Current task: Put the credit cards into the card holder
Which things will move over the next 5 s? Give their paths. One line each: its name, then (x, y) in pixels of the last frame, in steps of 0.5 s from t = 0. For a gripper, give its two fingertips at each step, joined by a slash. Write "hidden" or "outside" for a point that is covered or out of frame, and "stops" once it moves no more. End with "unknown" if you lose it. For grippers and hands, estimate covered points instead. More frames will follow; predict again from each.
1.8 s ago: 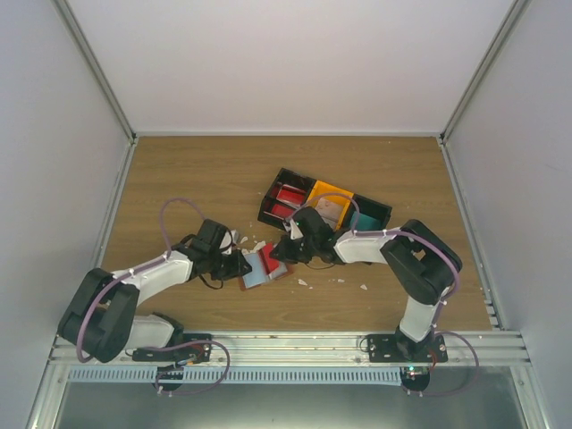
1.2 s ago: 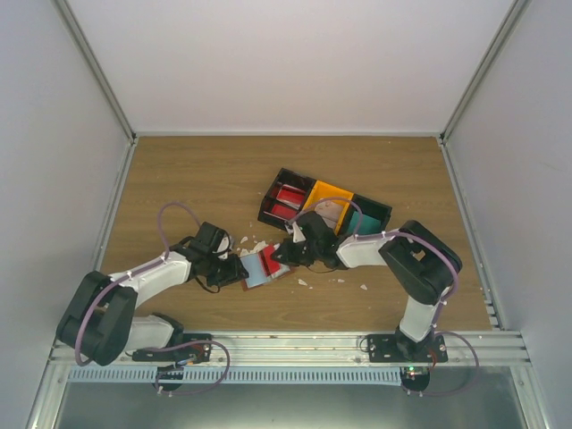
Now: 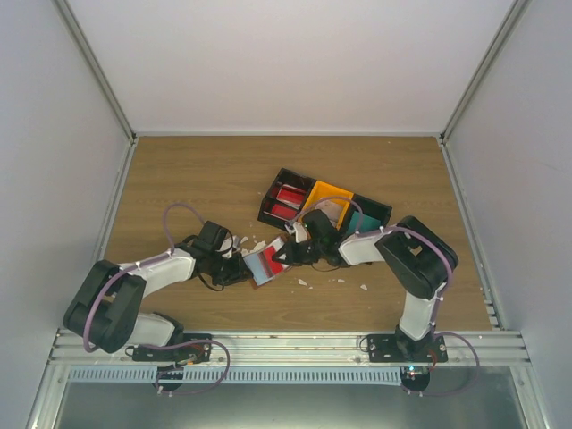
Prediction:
red credit card: (274, 259) (269, 259) (269, 259) (268, 258) (267, 258) (269, 257) (267, 257) (262, 260) (259, 265) stops
robot's left gripper: (247, 278)/(252, 276) (248, 277)/(251, 276) (249, 276)/(252, 275) (251, 273)/(254, 272) (252, 272)/(255, 271) (247, 269)/(251, 267) (249, 267)/(254, 265) (242, 264)/(247, 262) (242, 258)/(249, 255) (245, 264)/(250, 261) (246, 265)/(252, 262)
robot's right gripper: (274, 259)/(274, 259) (269, 259)/(269, 259) (266, 259)/(273, 258) (264, 259)/(274, 256) (258, 262)/(272, 254) (276, 242)/(294, 236) (291, 249)/(296, 247) (288, 263)/(292, 262) (282, 254)/(294, 252) (258, 252)/(268, 246) (268, 263)/(280, 257)

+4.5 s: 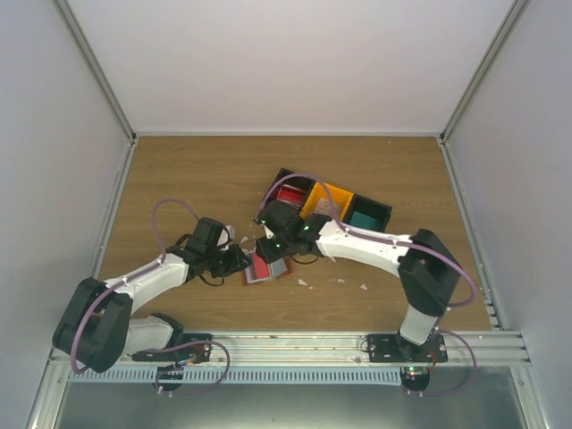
red credit card: (259, 265) (260, 265) (262, 264) (263, 263) (269, 262) (280, 261) stops
robot's left gripper: (245, 264)/(250, 262) (246, 265)/(252, 262) (247, 265)/(252, 263) (251, 264)/(254, 262) (260, 262)/(265, 259) (276, 253)/(284, 249) (276, 258)/(285, 255) (274, 249)/(284, 246) (275, 246)/(286, 243) (284, 242)/(292, 238) (292, 235)/(298, 231)
robot's right gripper: (258, 253)/(268, 248) (269, 263)/(281, 258) (268, 266)/(280, 261) (268, 266)/(279, 261) (272, 258)/(285, 254) (293, 243)/(310, 241) (306, 234)/(323, 232) (311, 214)/(329, 208) (315, 216)/(329, 207) (317, 220)/(326, 213) (316, 218)/(322, 213)

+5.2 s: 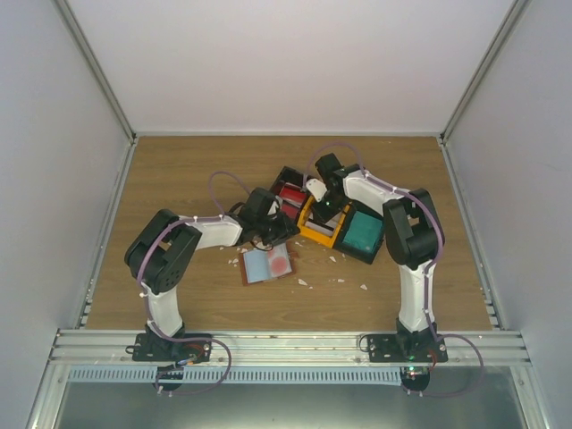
black bin with red cards: (289, 198) (292, 195) (294, 193) (297, 191) stops
robot's right gripper: (316, 221)/(322, 216) (315, 224)/(325, 216) (314, 223)/(323, 217) (312, 229)/(319, 224) (311, 231)/(320, 225) (309, 237)/(319, 229) (308, 234)/(318, 226) (308, 233)/(318, 225) (309, 233)/(318, 226) (310, 230)/(318, 224) (312, 229)/(318, 225)

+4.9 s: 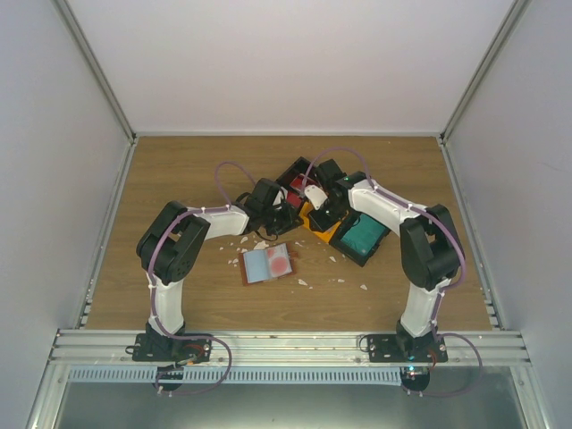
white patterned credit card: hidden (328, 218) (330, 211) (330, 208) (330, 208) (330, 209) (329, 210) (328, 210) (327, 209) (324, 199) (306, 220)
black bin with red cards: (296, 188) (296, 187) (302, 178) (304, 177) stops
robot's left gripper: (297, 224)/(302, 221) (297, 224)/(302, 221) (297, 223)/(303, 220) (299, 220)/(304, 217) (299, 220)/(306, 216) (302, 217)/(308, 213) (304, 220)/(310, 217) (306, 220)/(311, 216) (306, 220)/(311, 216) (303, 218)/(310, 214) (277, 213)/(288, 208)
robot's right gripper: (312, 229)/(317, 225) (314, 224)/(325, 216) (315, 214)/(326, 207) (324, 203)/(336, 196) (323, 211)/(338, 201) (319, 216)/(333, 206) (318, 215)/(327, 209) (315, 220)/(322, 216) (318, 220)/(321, 218) (326, 204)/(326, 204) (314, 208)/(314, 208)

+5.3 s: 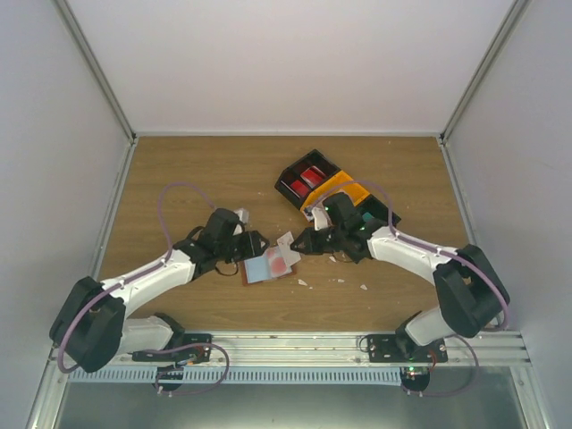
white patterned credit card: (289, 248) (278, 255) (272, 259) (270, 261) (267, 264) stops
robot's left gripper: (255, 246)/(268, 242) (243, 267)/(251, 265) (244, 273)/(251, 271) (248, 271)/(253, 270) (249, 271)/(253, 270) (251, 271)/(254, 270) (246, 273)/(252, 271) (249, 254)/(260, 251) (275, 238)/(285, 234) (313, 246)/(321, 244) (329, 245)/(336, 243)
robot's right gripper: (292, 247)/(292, 247) (276, 255)/(276, 255) (276, 259)/(276, 259) (273, 260)/(273, 260) (269, 265)/(273, 266) (265, 262)/(273, 264) (268, 252)/(283, 252) (322, 202)/(343, 201) (343, 206)/(358, 204) (354, 228)/(367, 227) (348, 235)/(360, 234)

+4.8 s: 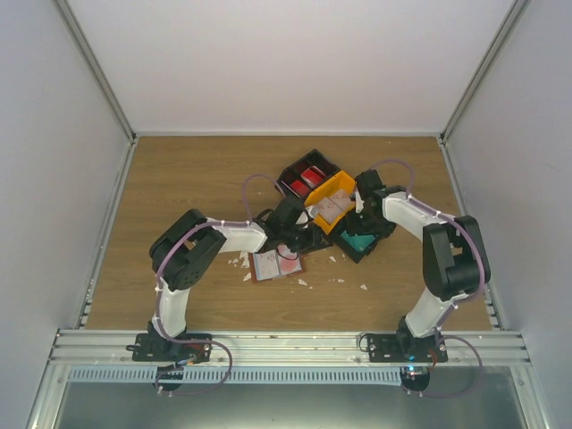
teal credit card: (362, 234) (361, 235) (360, 235) (360, 235) (360, 236) (359, 237) (359, 237) (353, 230) (322, 226) (296, 227) (288, 223)
robot's left gripper: (325, 246)/(333, 244) (332, 244)/(338, 242) (334, 243)/(340, 241) (334, 243)/(340, 241) (334, 242)/(340, 240) (327, 239)/(334, 238) (325, 239)/(332, 237) (316, 235)/(324, 232) (290, 220)/(303, 217) (273, 220)/(286, 217) (280, 229)/(285, 228)
robot's right gripper: (348, 232)/(363, 231) (347, 235)/(358, 235) (350, 231)/(355, 231) (342, 238)/(349, 238) (340, 239)/(353, 239) (337, 243)/(350, 241) (345, 240)/(347, 239) (348, 222)/(349, 222) (324, 218)/(325, 218) (296, 223)/(296, 223) (290, 219)/(290, 219)

